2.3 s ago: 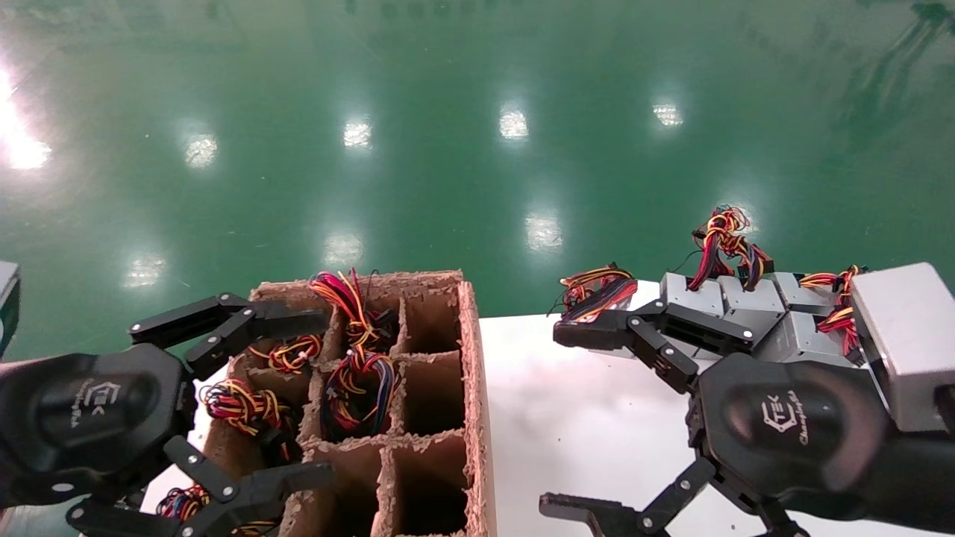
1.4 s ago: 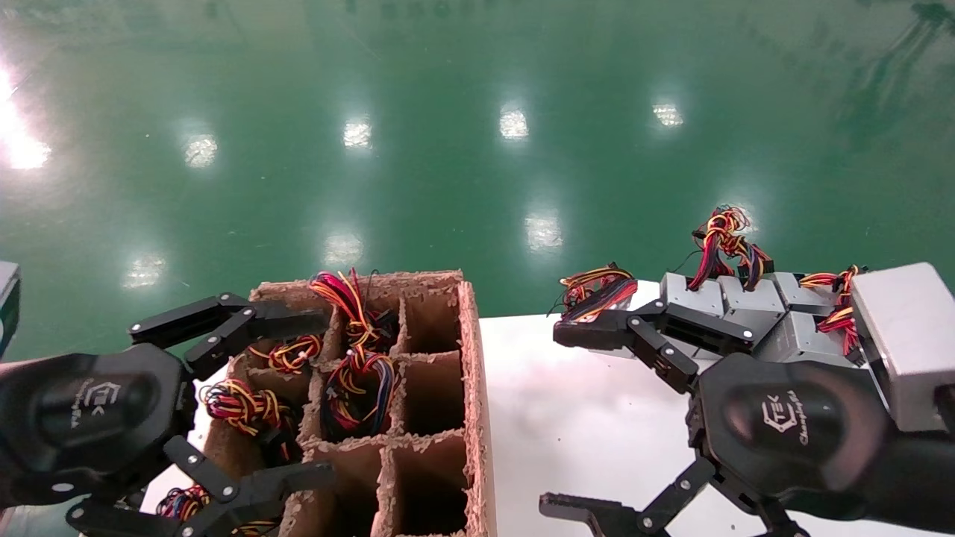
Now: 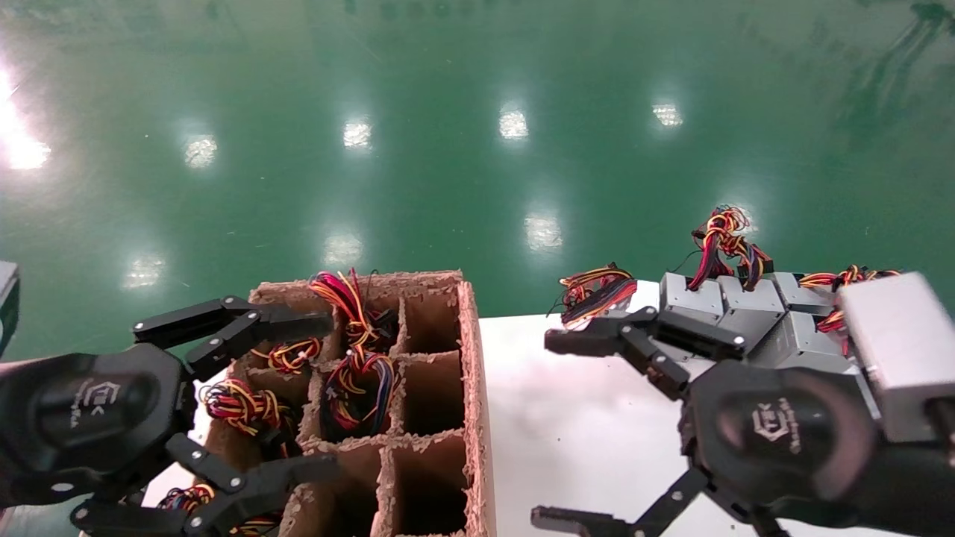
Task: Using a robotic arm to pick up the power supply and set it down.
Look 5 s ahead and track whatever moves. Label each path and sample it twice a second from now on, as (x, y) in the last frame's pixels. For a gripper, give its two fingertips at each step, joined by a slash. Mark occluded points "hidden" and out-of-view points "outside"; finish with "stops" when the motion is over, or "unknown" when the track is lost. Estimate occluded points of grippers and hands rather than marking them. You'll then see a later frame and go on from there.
grey power supply with coloured cables: (360, 406) (360, 406) (360, 406) (360, 406) (360, 406) (360, 402) (364, 385) (373, 323) (465, 198) (640, 176) (709, 239)
robot's left gripper: (334, 467)/(329, 325) (346, 443)/(341, 339) (357, 408)/(354, 364) (358, 390)/(357, 380) stops
robot's right gripper: (565, 508)/(569, 376) (465, 463)/(482, 368) (390, 453)/(413, 377) (379, 456)/(400, 393) (378, 433)/(394, 394) (386, 404)/(391, 392) (386, 357)/(388, 353) (385, 244)/(387, 242) (480, 46)/(482, 45) (687, 14)/(689, 14) (790, 118)/(792, 118)

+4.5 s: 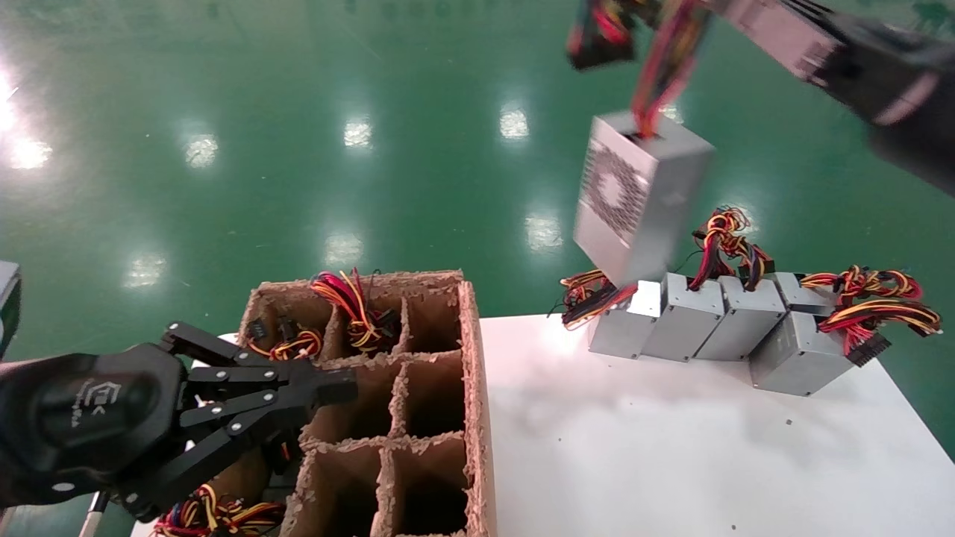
grey power supply with coloured cables: (640, 176) (709, 239) (745, 309) (751, 342) (745, 352) (730, 347) (721, 345) (727, 345) (754, 349) (767, 345) (765, 346)
robot's right gripper: (687, 14)/(689, 14) (790, 118)/(792, 118) (817, 205)/(820, 205) (821, 266)/(824, 266) (808, 290)/(810, 289) (779, 285)/(782, 284) (770, 279)/(773, 278) (774, 275)/(777, 273) (809, 280)/(812, 279) (834, 281)/(837, 280) (821, 288)/(823, 287)

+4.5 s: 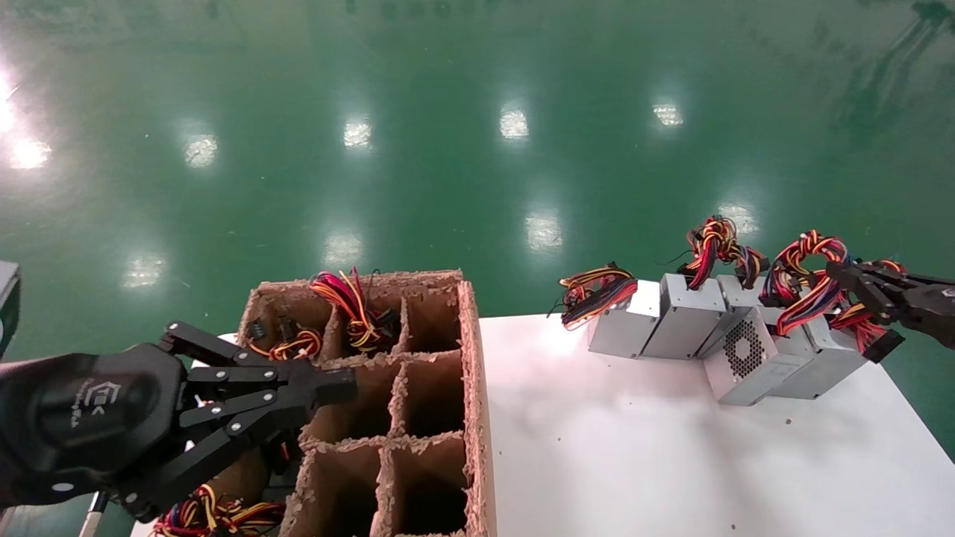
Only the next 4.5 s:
robot's left gripper: (358, 389)/(358, 382) (358, 389)/(358, 382) (358, 389)/(358, 382) (358, 389)/(358, 382) (358, 389)/(358, 382) (358, 396)/(357, 375) (353, 426)/(349, 351) (339, 458)/(334, 330) (331, 470)/(326, 323) (331, 471)/(326, 323)
robot's right gripper: (834, 281)/(837, 280) (821, 288)/(823, 287) (816, 288)/(824, 285) (791, 242)/(817, 230) (729, 246)/(767, 216) (669, 283)/(704, 233) (617, 351)/(641, 275) (583, 477)/(589, 354) (578, 532)/(577, 386) (578, 519)/(579, 379)

